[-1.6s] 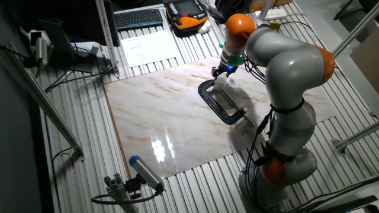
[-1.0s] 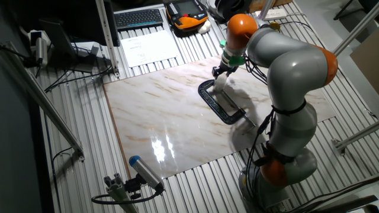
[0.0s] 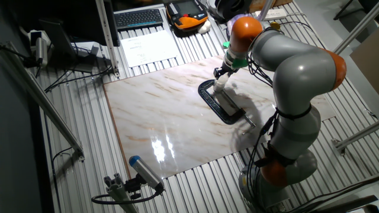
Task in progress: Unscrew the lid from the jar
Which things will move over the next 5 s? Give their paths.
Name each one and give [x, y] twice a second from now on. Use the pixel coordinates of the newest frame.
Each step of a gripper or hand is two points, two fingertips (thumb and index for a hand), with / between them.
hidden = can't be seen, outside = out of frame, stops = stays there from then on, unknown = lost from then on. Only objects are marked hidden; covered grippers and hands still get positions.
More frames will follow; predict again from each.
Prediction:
translucent white jar lid: [223, 79] [226, 80] [230, 80] [233, 80] [236, 81] [237, 82] [239, 83] [239, 84] [238, 85] stops
gripper: [217, 78]/[227, 76] [220, 78]/[229, 76] [223, 79]/[233, 76] [227, 80]/[236, 77] [229, 81]/[238, 78] [231, 83]/[239, 79] [232, 84]/[240, 80] stops

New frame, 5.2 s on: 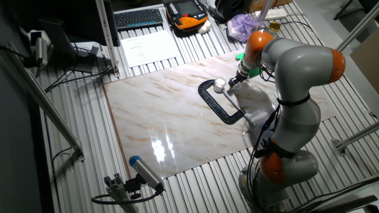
gripper: [230, 86]/[238, 82] [230, 86]/[238, 82] [230, 86]/[238, 82] [229, 86]/[240, 82] [229, 84]/[241, 80] [230, 82]/[239, 79] [230, 81]/[235, 79] [231, 80]/[231, 80] [228, 80]/[228, 80] [225, 80]/[225, 80] [224, 80]/[224, 80]

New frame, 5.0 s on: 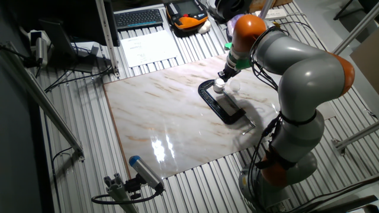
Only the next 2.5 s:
human hand: outside outside [115, 7]/[121, 7] [115, 6]/[121, 5] [122, 8]/[128, 8] [137, 14]/[143, 15]

